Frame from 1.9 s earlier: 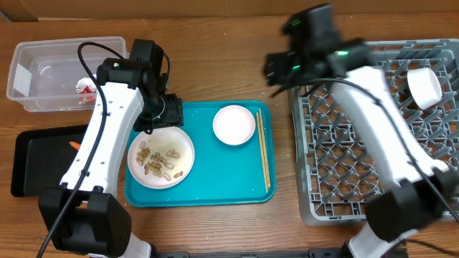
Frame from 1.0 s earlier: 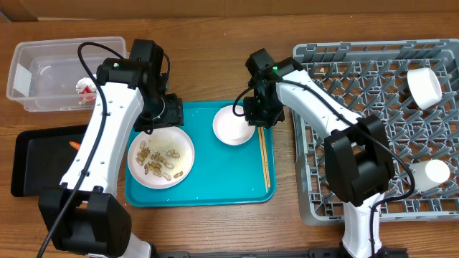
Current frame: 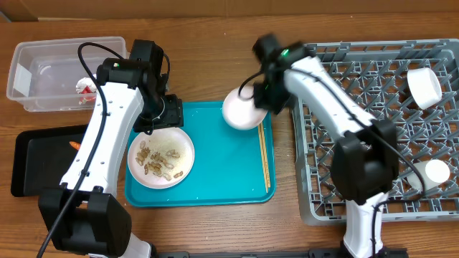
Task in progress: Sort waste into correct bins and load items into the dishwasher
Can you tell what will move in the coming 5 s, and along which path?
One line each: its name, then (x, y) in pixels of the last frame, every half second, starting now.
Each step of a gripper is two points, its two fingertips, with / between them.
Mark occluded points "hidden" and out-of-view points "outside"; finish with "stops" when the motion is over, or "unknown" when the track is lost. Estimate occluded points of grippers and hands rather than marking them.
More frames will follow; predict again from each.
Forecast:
small pink bowl: (244, 108) hidden (421, 72) (395, 82) (383, 84) hidden (394, 78) hidden hidden hidden hidden
robot's left gripper: (155, 128)/(180, 124) (155, 127)/(180, 123) (155, 126)/(180, 122) (155, 126)/(180, 122) (155, 126)/(180, 122) (155, 126)/(180, 122) (155, 126)/(180, 122) (155, 127)/(180, 123) (155, 127)/(180, 123) (155, 127)/(180, 123) (147, 134)/(172, 129)
robot's right gripper: (273, 104)/(273, 104) (417, 57)/(417, 57) (422, 88)/(422, 88) (400, 97)/(401, 98) (366, 109)/(379, 114) (373, 104)/(393, 112) (379, 93)/(401, 102) (382, 102)/(394, 109) (372, 88)/(395, 97) (369, 97)/(397, 105) (308, 85)/(338, 90)

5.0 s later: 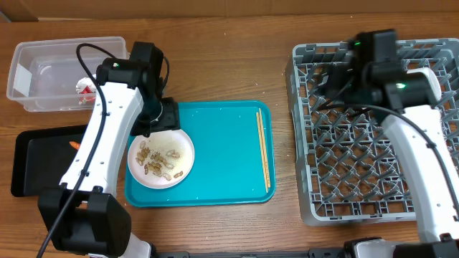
pink plate: (161, 157) (161, 157) (161, 157) (161, 157) (161, 157) (162, 157) (163, 157) (161, 159) (156, 158) (152, 155) (146, 148)
peanut and rice scraps: (158, 161) (158, 161) (158, 161) (158, 161) (158, 161) (160, 161) (161, 161) (159, 162) (156, 162) (149, 159) (142, 154)
robot's left gripper: (147, 134)/(172, 129) (134, 136)/(158, 126) (169, 146)/(192, 138) (188, 150)/(202, 145) (192, 152)/(205, 147) (195, 153)/(207, 148) (192, 153)/(196, 152) (192, 151)/(192, 151) (188, 151)/(188, 151) (184, 142)/(185, 142) (177, 138)/(177, 138)
robot's right gripper: (308, 85)/(338, 90) (252, 114)/(280, 112) (260, 123)/(289, 123) (260, 123)/(290, 122) (260, 123)/(290, 122) (260, 123)/(290, 122) (274, 130)/(304, 131) (327, 126)/(359, 133) (355, 125)/(388, 136) stops

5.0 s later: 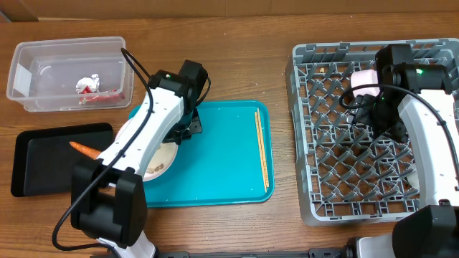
pink plate: (146, 148) (119, 140) (92, 143) (87, 140) (83, 136) (79, 132) (78, 132) (110, 132) (162, 131) (215, 131) (215, 137)
peanut and rice scraps: (142, 154) (117, 146) (87, 154) (87, 157) (86, 160) stops
robot's left gripper: (177, 138)/(177, 138) (149, 125)/(149, 125) (122, 123)/(122, 123) (98, 118)/(98, 118) (72, 114)/(72, 114) (70, 115)/(70, 114) (70, 113)/(70, 113) (74, 115)/(74, 115) (161, 109)/(161, 109) (243, 130)/(243, 130) (221, 133)/(231, 132)

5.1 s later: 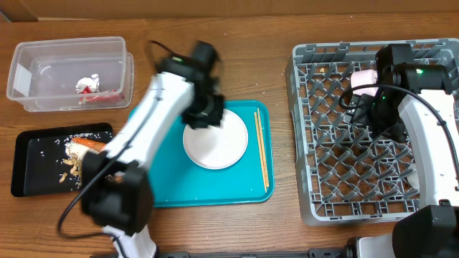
pink plate: (215, 138) (215, 138) (215, 138) (214, 138) (218, 134) (257, 103) (329, 55) (340, 73) (328, 81) (316, 89) (315, 90)
robot's left gripper: (211, 127)/(222, 126) (115, 128)/(139, 114) (104, 131)/(131, 113) stops
robot's right gripper: (351, 123)/(385, 134) (287, 101)/(316, 103) (237, 134)/(262, 132) (231, 149)/(248, 148) (242, 144)/(242, 144) (285, 96)/(285, 96) (375, 71)/(375, 71) (361, 96)/(361, 96) (309, 113)/(320, 115) (271, 105)/(292, 104) (241, 145)/(259, 141)

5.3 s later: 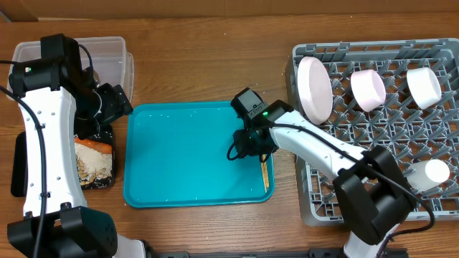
wooden chopstick: (260, 152) (260, 152) (257, 153) (254, 156) (273, 150) (303, 155) (323, 163) hidden hidden hidden hidden
robot's right gripper: (240, 152)/(256, 149) (245, 153)/(261, 150) (247, 158)/(263, 155) (254, 159)/(255, 158) (259, 145)/(259, 145) (310, 153)/(311, 153) (322, 166)/(323, 166) (316, 169)/(323, 169) (291, 150)/(300, 149) (272, 148)/(282, 147) (260, 152)/(272, 150)

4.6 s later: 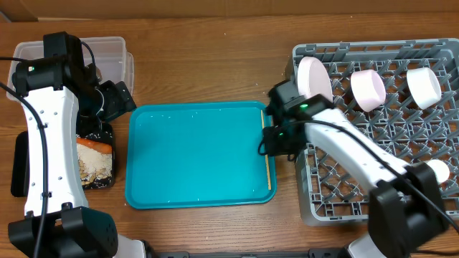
wooden chopstick: (265, 149) (265, 149) (265, 149) (264, 150) (262, 153) (280, 144) (311, 152) hidden hidden hidden hidden
robot's left gripper: (104, 126)/(134, 108) (104, 126)/(134, 108) (104, 126)/(134, 108) (104, 126)/(134, 108) (104, 126)/(134, 108) (104, 126)/(134, 108) (104, 127)/(134, 108) (104, 127)/(134, 108) (113, 124)/(147, 109) (139, 140)/(178, 136) (131, 144)/(171, 139)
robot's right gripper: (266, 151)/(276, 150) (261, 152)/(273, 149) (257, 156)/(269, 154) (256, 159)/(268, 157) (263, 161)/(264, 160) (286, 156)/(286, 156) (318, 158)/(319, 158) (311, 159)/(325, 158) (285, 108)/(320, 107) (318, 116)/(352, 126) (332, 120)/(369, 129)

